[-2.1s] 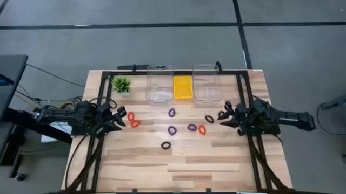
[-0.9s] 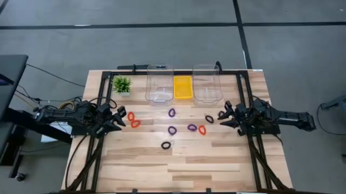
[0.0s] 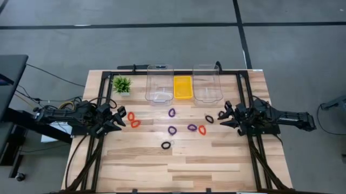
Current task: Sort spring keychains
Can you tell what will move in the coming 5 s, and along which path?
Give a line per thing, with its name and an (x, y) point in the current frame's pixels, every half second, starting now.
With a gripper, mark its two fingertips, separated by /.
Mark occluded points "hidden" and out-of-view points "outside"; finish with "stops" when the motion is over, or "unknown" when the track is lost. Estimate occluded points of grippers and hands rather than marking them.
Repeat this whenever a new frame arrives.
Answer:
robot's left gripper: (126, 126)/(122, 129) (126, 126)/(122, 129) (126, 126)/(123, 129) (122, 118)/(120, 122) (142, 115)/(141, 119) (154, 122)/(153, 126) stops
robot's right gripper: (219, 123)/(217, 119) (219, 123)/(217, 119) (218, 114)/(218, 109) (223, 111)/(222, 106) (223, 115)/(221, 111) (208, 117)/(208, 113) (206, 127)/(206, 123) (206, 126)/(206, 122) (207, 120)/(208, 116) (207, 118)/(208, 114) (207, 117)/(208, 113)

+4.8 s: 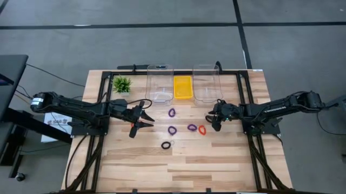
black spring keychain: (209, 119) (209, 119) (209, 119) hidden hidden hidden hidden (206, 101) (210, 93) (210, 96) (209, 98)
robot's right gripper: (207, 117)/(208, 113) (207, 116)/(208, 113) (205, 117)/(207, 114) (203, 117)/(205, 114) (205, 116)/(205, 116) (206, 118)/(206, 117) (201, 117)/(201, 117) (209, 92)/(209, 92) (210, 87)/(211, 87) (210, 88)/(210, 88) (213, 102)/(213, 101)

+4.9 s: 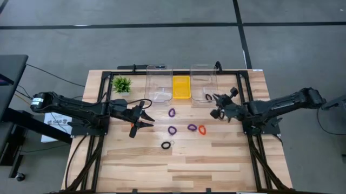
robot's right gripper: (213, 96)/(214, 95) (216, 117)/(216, 116) (213, 118)/(213, 117) (219, 114)/(220, 112) (221, 116)/(223, 113) (221, 118)/(224, 114) (219, 119)/(222, 115) (221, 119)/(224, 115) (221, 120)/(223, 117) (222, 122)/(223, 122) (217, 124)/(218, 122)

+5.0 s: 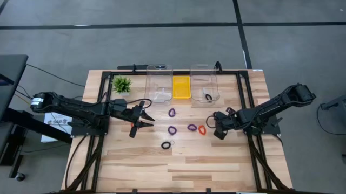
robot's right gripper: (217, 124)/(218, 122) (216, 123)/(218, 120) (216, 118)/(217, 114) (215, 118)/(218, 114) (216, 118)/(219, 113) (216, 120)/(219, 115) (217, 120)/(218, 117) (217, 121)/(218, 119) (215, 124)/(215, 123) (213, 122)/(213, 122) (212, 123)/(214, 119)

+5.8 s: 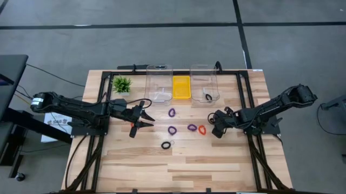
black spring keychain: (213, 121) (212, 121) (215, 121) (212, 120) (211, 115) (211, 103) (210, 90) (210, 83) (210, 84) (210, 85) hidden
robot's right gripper: (214, 123)/(216, 121) (216, 125)/(216, 124) (217, 123)/(218, 123) (215, 123)/(216, 122) (211, 122)/(211, 122) (206, 112)/(207, 112) (206, 97)/(206, 96) (211, 83)/(213, 82) (209, 82)/(211, 81) stops

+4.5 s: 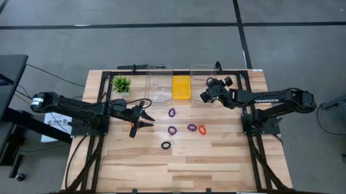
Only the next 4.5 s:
black spring keychain: (210, 85) hidden hidden hidden (209, 93) stops
robot's left gripper: (155, 121)/(154, 125) (155, 121)/(154, 125) (155, 121)/(154, 125) (155, 121)/(154, 124) (154, 128)/(152, 132) (159, 134)/(158, 138) (163, 138)/(162, 141) (162, 143)/(161, 146) stops
robot's right gripper: (207, 83)/(212, 80) (206, 84)/(213, 80) (201, 91)/(207, 85) (194, 118)/(196, 110) (198, 132)/(197, 123) stops

